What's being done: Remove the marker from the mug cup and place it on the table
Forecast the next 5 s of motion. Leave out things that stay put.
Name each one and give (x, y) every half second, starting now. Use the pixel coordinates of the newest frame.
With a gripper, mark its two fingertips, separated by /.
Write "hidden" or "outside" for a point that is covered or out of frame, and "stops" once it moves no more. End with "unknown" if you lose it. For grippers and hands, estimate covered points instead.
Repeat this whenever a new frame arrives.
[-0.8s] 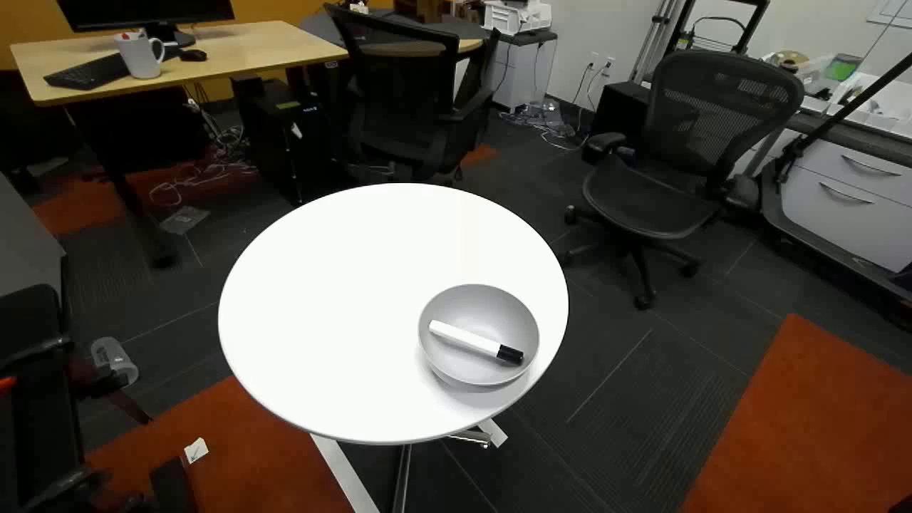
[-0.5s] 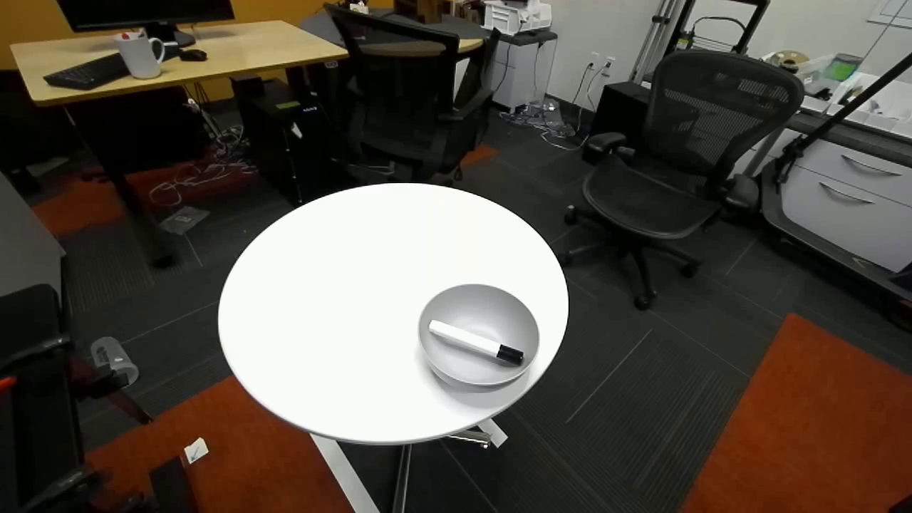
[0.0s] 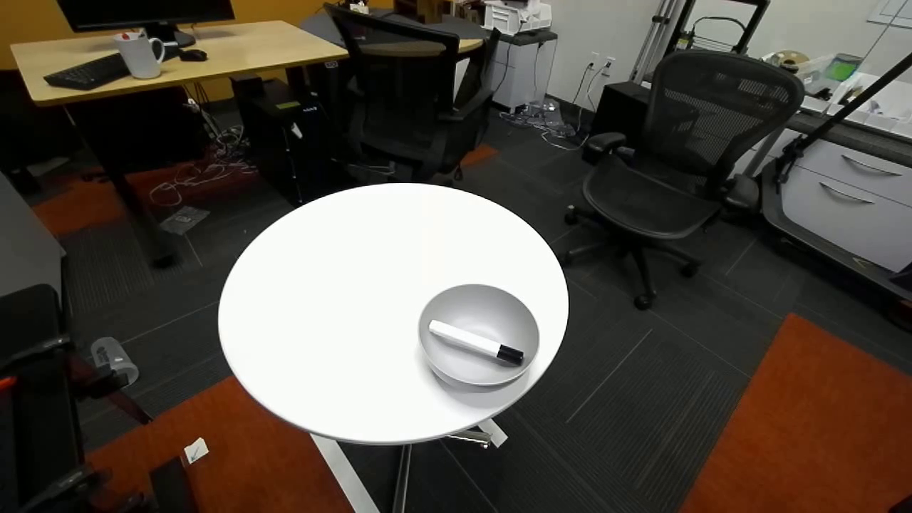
gripper: outside outside (202, 67)/(239, 25) (304, 134)/(351, 95) (377, 195)/(422, 159) (400, 253)/(444, 222) (423, 298)/(466, 267) (423, 300)/(465, 269) (433, 308)/(475, 276) (443, 332)/(484, 300) (450, 344)/(488, 312)

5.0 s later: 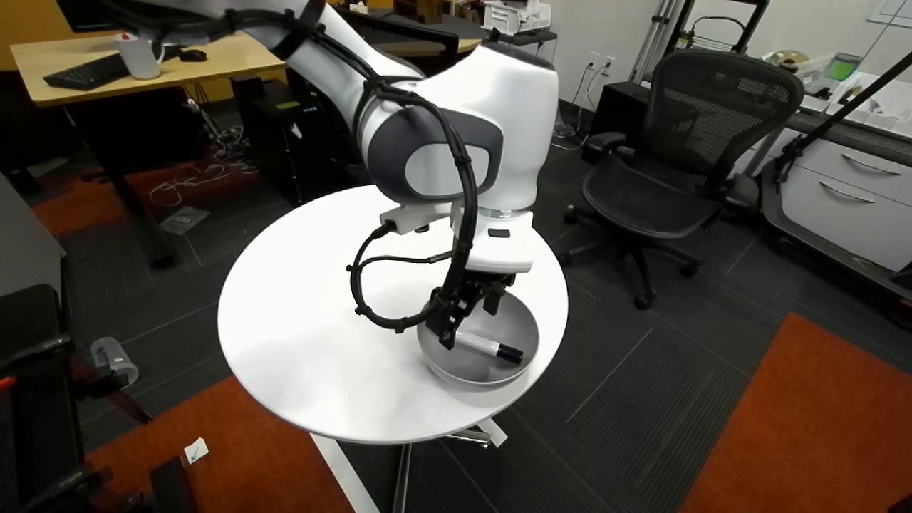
white marker with black cap: (476, 342) (476, 342) (478, 342) (481, 342) (488, 320) (499, 278) (470, 224) (418, 196) (393, 201) (381, 217) (379, 237)
gripper: (450, 344)/(488, 312) (455, 356)/(492, 324) (462, 362)/(489, 339) (473, 357)/(481, 350) (489, 342)/(497, 335) (507, 298)/(516, 289) (469, 235)/(477, 226) (418, 204)/(423, 196) (389, 216)/(393, 209) (378, 229)/(382, 223) (384, 237)/(387, 231)

